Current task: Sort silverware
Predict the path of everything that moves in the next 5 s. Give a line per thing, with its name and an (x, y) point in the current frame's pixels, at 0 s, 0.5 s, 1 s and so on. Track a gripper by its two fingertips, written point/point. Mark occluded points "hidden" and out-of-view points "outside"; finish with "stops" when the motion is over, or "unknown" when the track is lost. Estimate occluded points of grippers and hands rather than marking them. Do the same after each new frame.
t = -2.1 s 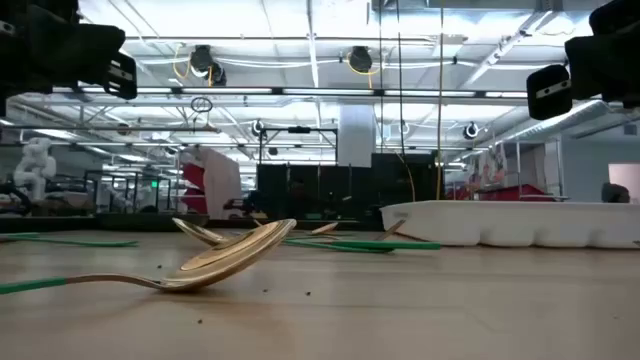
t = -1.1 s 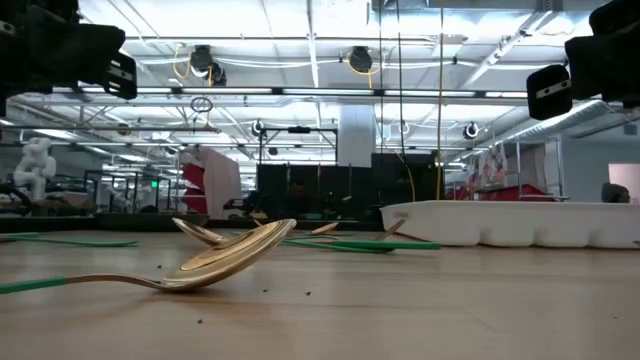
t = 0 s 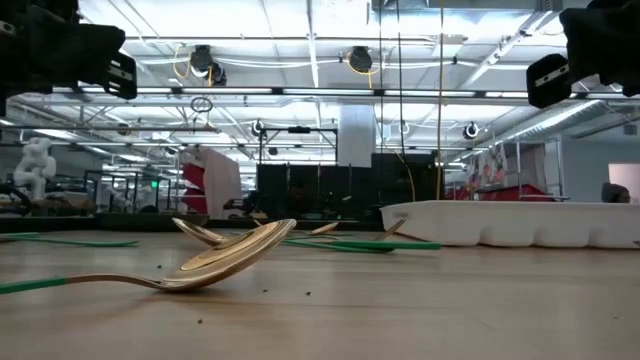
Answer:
robot's left gripper: (122, 40)/(117, 37) (158, 27)/(155, 24) outside outside outside (322, 24)/(322, 21) (339, 87)/(340, 85) (322, 121)/(327, 111) (312, 190)/(319, 190) (326, 185)/(335, 183) (327, 185)/(333, 178)
robot's right gripper: (561, 16)/(560, 17) (518, 28)/(518, 29) (520, 16)/(520, 17) (520, 1)/(519, 1) outside (543, 6)/(534, 27) (549, 46)/(546, 60) (549, 50)/(551, 70) stops

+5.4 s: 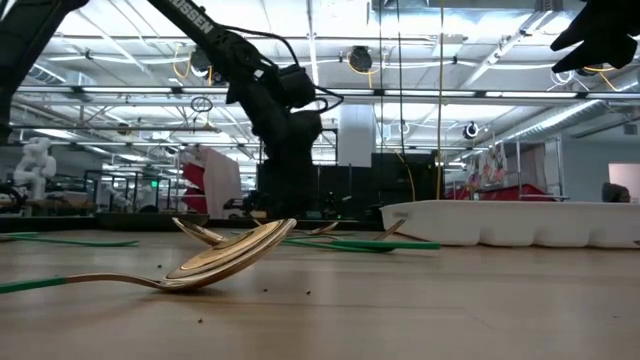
gold spoon with green handle: (290, 231) (290, 231) (290, 231) (290, 231) (299, 221) (337, 177) (394, 99) (413, 98) (412, 131) (412, 169) (411, 183)
robot's left gripper: (305, 196)/(313, 189) (297, 206)/(304, 207) (294, 229)/(301, 230) (291, 252)/(293, 253) (307, 234)/(308, 234) (342, 189)/(342, 188) (407, 103)/(407, 102) (420, 103)/(421, 102) (416, 134)/(417, 133) (422, 174)/(423, 174) (413, 175)/(414, 175)

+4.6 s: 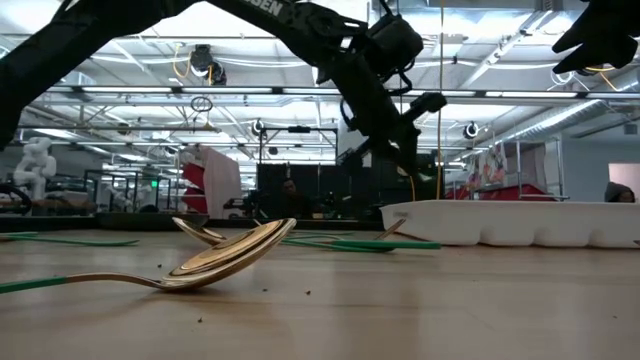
gold spoon with green handle: (412, 176) (411, 185) (414, 195) hidden hidden hidden hidden hidden hidden hidden hidden
robot's left gripper: (413, 177)/(414, 176) (414, 174)/(414, 174) (420, 195)/(420, 194) (423, 195)/(431, 189) (444, 100)/(451, 94) (327, 120)/(327, 120) (288, 168)/(293, 167) (260, 174)/(267, 172) (250, 199)/(258, 197) (237, 197)/(244, 195) (231, 163)/(238, 160)
robot's right gripper: (551, 53)/(553, 73) (551, 53)/(552, 72) (551, 53)/(552, 72) (552, 53)/(552, 72) (551, 53)/(551, 71) (542, 47)/(544, 67) (529, 60)/(535, 78) (486, 78)/(499, 88) (435, 111)/(455, 113) (351, 133)/(372, 137) (297, 160)/(319, 161)

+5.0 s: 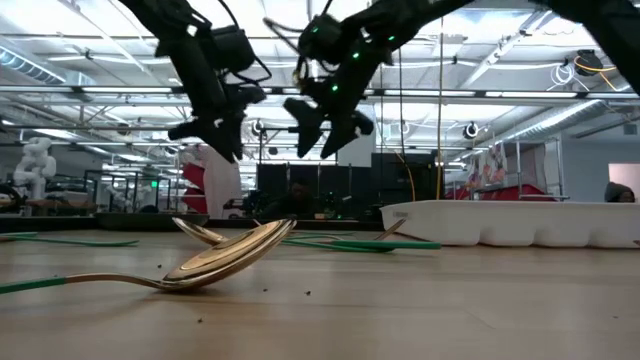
robot's left gripper: (231, 163)/(238, 160) (213, 113)/(220, 108) (210, 104)/(216, 99) (207, 105)/(213, 100) stops
robot's right gripper: (297, 160)/(319, 161) (281, 195)/(306, 196) (269, 204)/(296, 208) (260, 216)/(284, 219) (265, 218)/(290, 220) (266, 220)/(287, 221) (262, 217)/(282, 218) (279, 232)/(297, 232) (276, 231)/(293, 230) (272, 231)/(289, 232) (270, 231)/(294, 232)

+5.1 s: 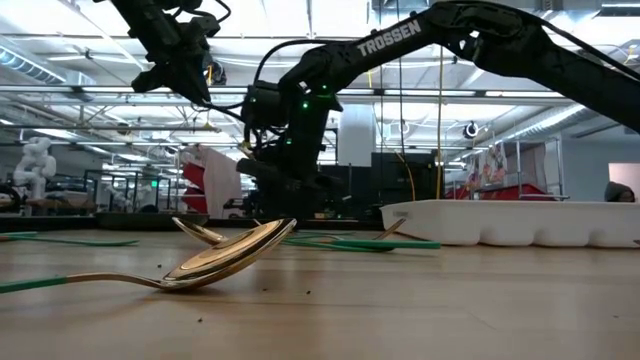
gold utensil with green handle: (300, 232) (294, 231) (289, 231) (283, 230) stops
robot's left gripper: (203, 107)/(208, 103) (202, 107)/(208, 103) (202, 108)/(208, 103) (213, 126)/(217, 123) (259, 173)/(258, 173) (258, 185)/(255, 185) (285, 148)/(287, 146) (268, 128)/(269, 125) (249, 188)/(246, 189) (269, 188)/(266, 189) (256, 200)/(251, 201)
robot's right gripper: (269, 231)/(292, 232) (281, 253)/(297, 252) (295, 253)/(295, 253) (294, 228)/(294, 228) (311, 177)/(312, 177) (363, 175)/(369, 175) (370, 131)/(378, 127) (406, 14)/(416, 19) outside outside outside

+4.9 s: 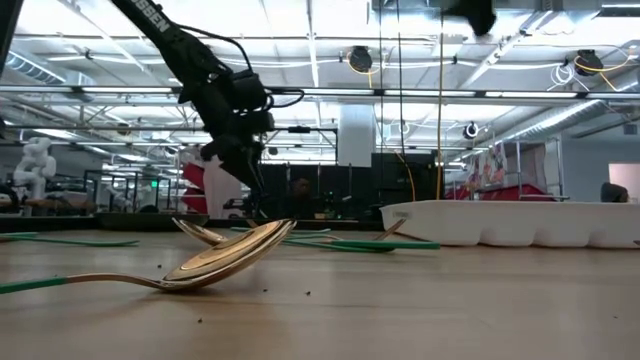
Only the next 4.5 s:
gold utensil with green handle: (283, 230) (283, 230) (285, 230) (286, 230) (286, 230) (280, 230) (273, 230) stops
robot's left gripper: (262, 192)/(258, 193) (260, 223)/(254, 225) (267, 230)/(260, 232) (272, 217)/(265, 219) (269, 236)/(261, 239) (260, 243)/(259, 243) (255, 223)/(255, 223) (280, 207)/(280, 207) (292, 195)/(289, 196) (315, 162)/(316, 163)
robot's right gripper: outside/(429, 20) outside/(427, 6) outside/(426, 0) outside/(425, 2) outside/(425, 2) outside outside outside/(431, 16) outside/(432, 20) outside/(432, 21)

